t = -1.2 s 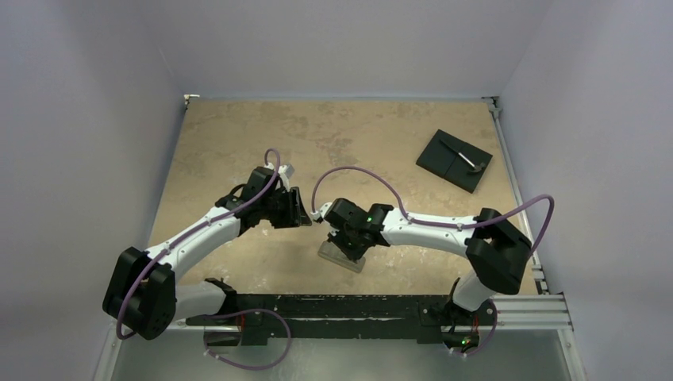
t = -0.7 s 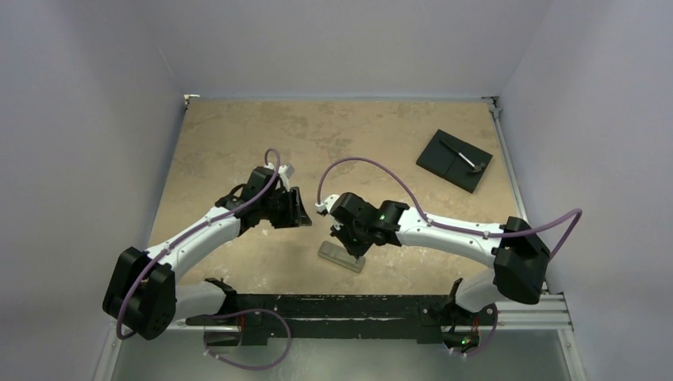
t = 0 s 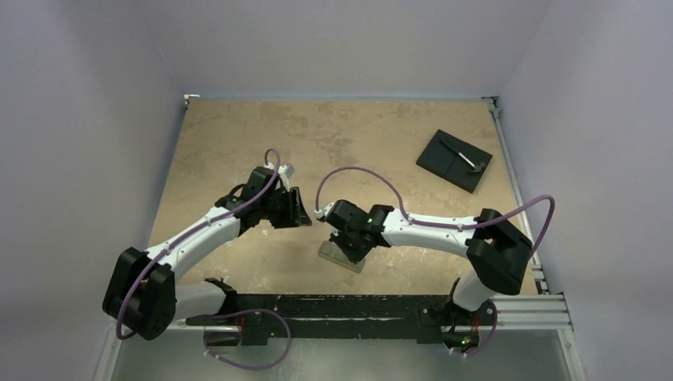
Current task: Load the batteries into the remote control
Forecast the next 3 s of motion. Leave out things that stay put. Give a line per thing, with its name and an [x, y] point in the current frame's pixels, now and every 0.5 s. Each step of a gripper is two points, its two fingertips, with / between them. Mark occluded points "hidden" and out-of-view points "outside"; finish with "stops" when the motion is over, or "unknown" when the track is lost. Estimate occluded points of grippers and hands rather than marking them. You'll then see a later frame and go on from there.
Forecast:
robot's left gripper: [302, 223]/[311, 222] [302, 223]/[311, 222] [302, 221]/[310, 220] [295, 203]/[305, 202] [273, 183]/[287, 182] [258, 186]/[272, 184] [251, 188]/[266, 186]
robot's right gripper: [351, 258]/[351, 258] [351, 259]/[351, 259] [351, 251]/[353, 249] [348, 227]/[367, 214] [384, 179]/[415, 173] [410, 175]/[441, 175] [417, 181]/[447, 177]

